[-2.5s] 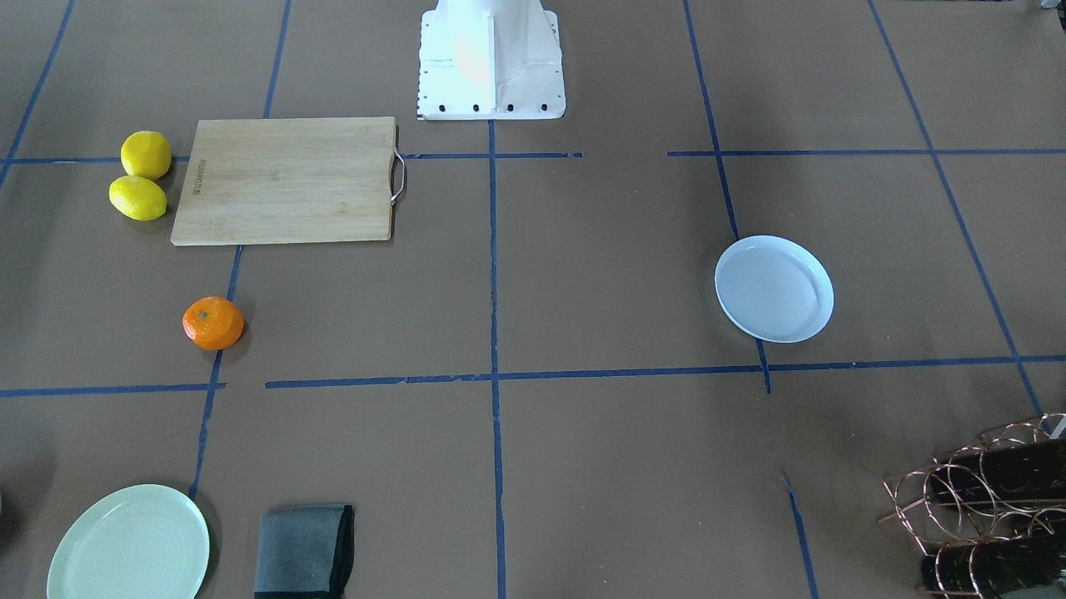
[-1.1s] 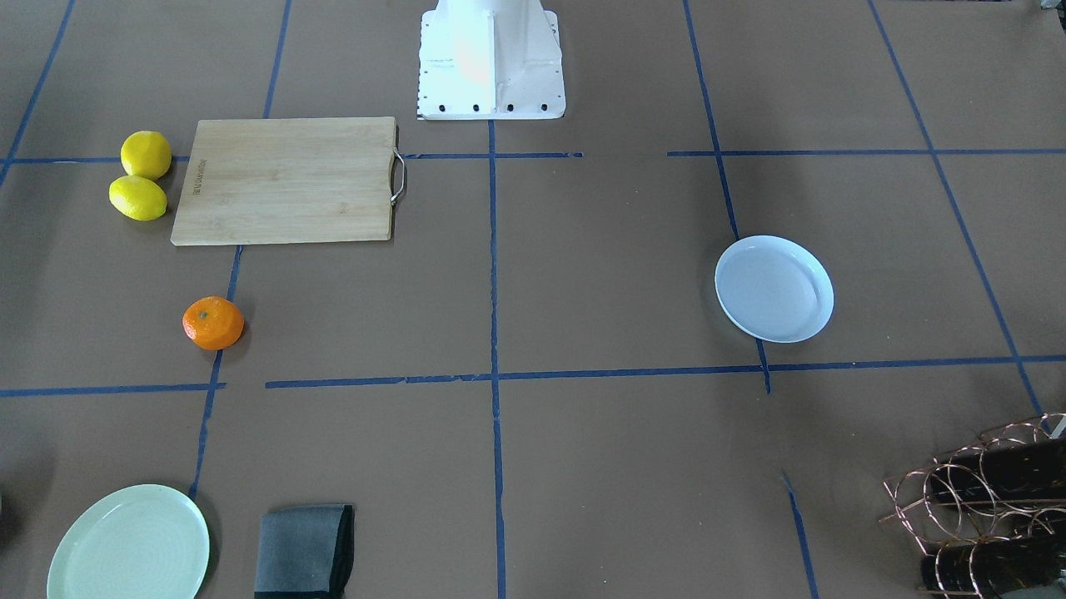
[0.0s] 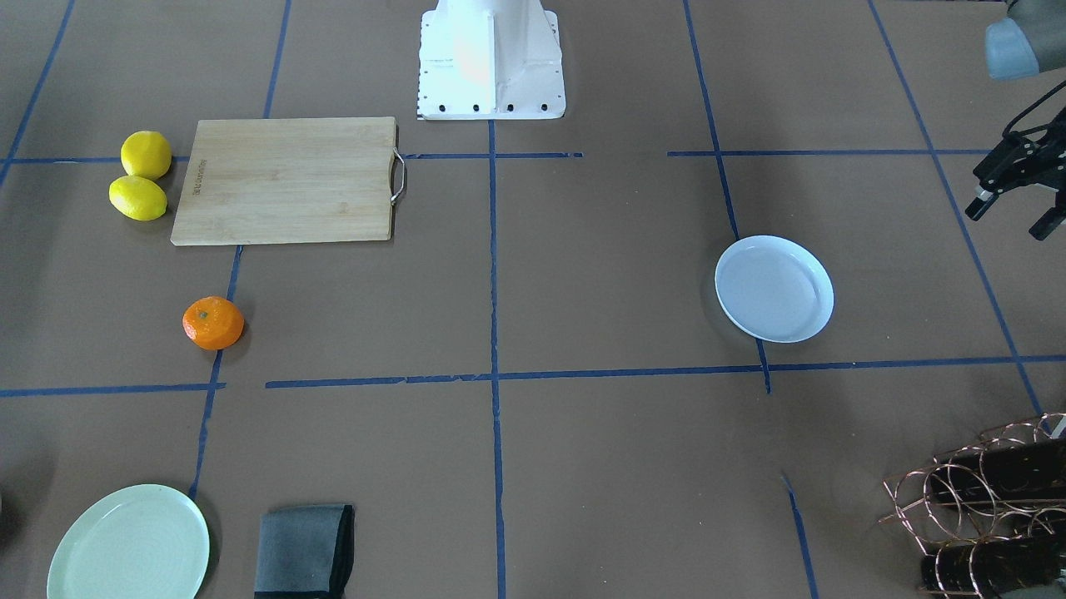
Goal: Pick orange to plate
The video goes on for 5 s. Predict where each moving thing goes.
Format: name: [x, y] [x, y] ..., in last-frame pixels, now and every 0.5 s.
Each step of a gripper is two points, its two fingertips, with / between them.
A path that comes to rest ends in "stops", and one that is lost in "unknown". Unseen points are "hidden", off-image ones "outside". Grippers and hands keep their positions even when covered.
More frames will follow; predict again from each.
pale blue plate: [775, 289] [775, 289] [775, 289] [775, 289] [769, 298] [698, 307] [619, 316] [571, 309] [523, 302] [500, 298] [500, 298]
robot's left gripper: [1033, 238]/[973, 219] [917, 269]/[878, 267] [851, 294]/[817, 296] [838, 296]/[810, 299] [819, 297]/[817, 297] [781, 293]/[779, 292] [685, 313]/[684, 313] [579, 308]/[577, 308] [557, 298]/[555, 298] [578, 296]/[542, 292] [689, 291]/[627, 280]

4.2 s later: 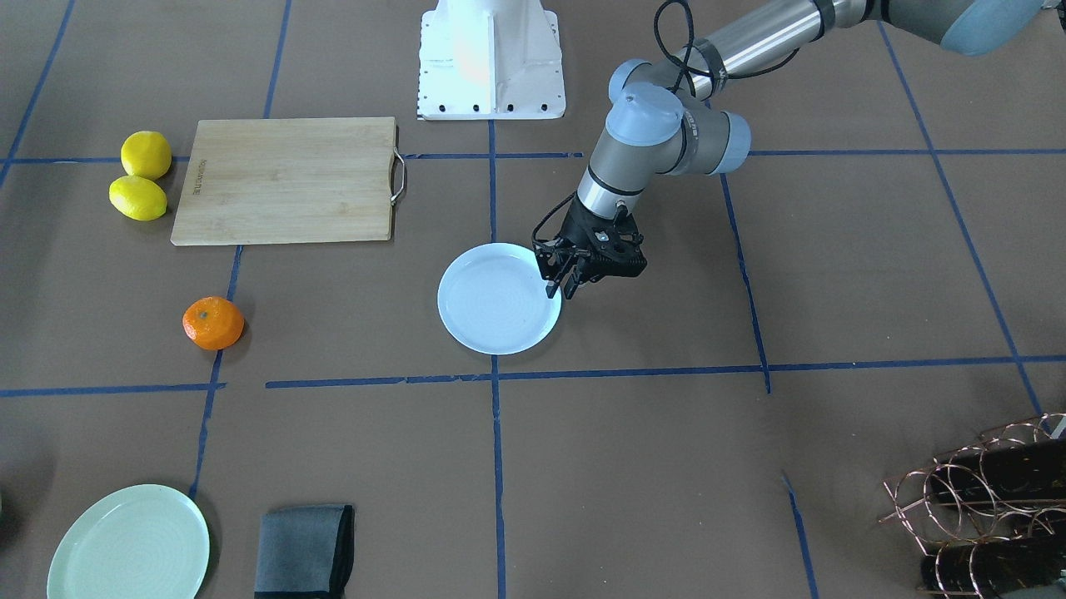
orange: [213, 323] [213, 323] [213, 323] [213, 323] [213, 323] [213, 323] [213, 323] [213, 323] [220, 324] [260, 325] [366, 312]
robot's left gripper: [558, 297]/[552, 296] [618, 295]/[563, 287] [805, 291]/[736, 278] outside/[999, 243] outside outside stops
robot's right gripper: outside outside outside outside outside [167, 300]/[96, 326] [227, 312]/[160, 333] [237, 316]/[173, 335] [246, 319]/[184, 338] [286, 328]/[237, 345] [431, 308]/[382, 319]

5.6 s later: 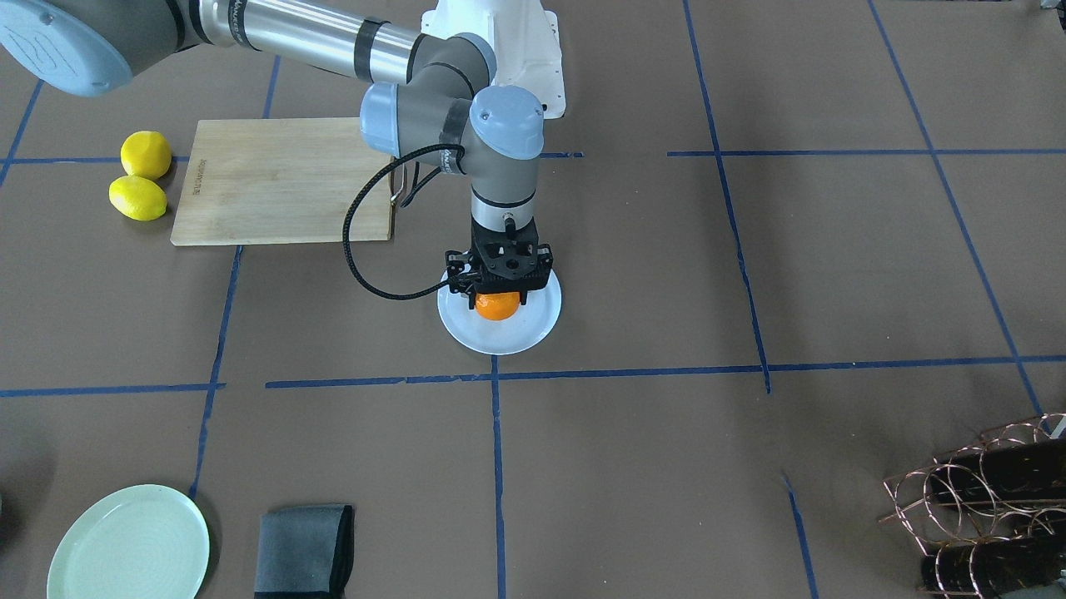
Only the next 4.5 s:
robot's right gripper: [520, 303]/[474, 307] [523, 301]/[477, 305] [530, 301]/[471, 306] [446, 325]/[376, 340] [198, 330]/[110, 366] outside outside outside outside outside

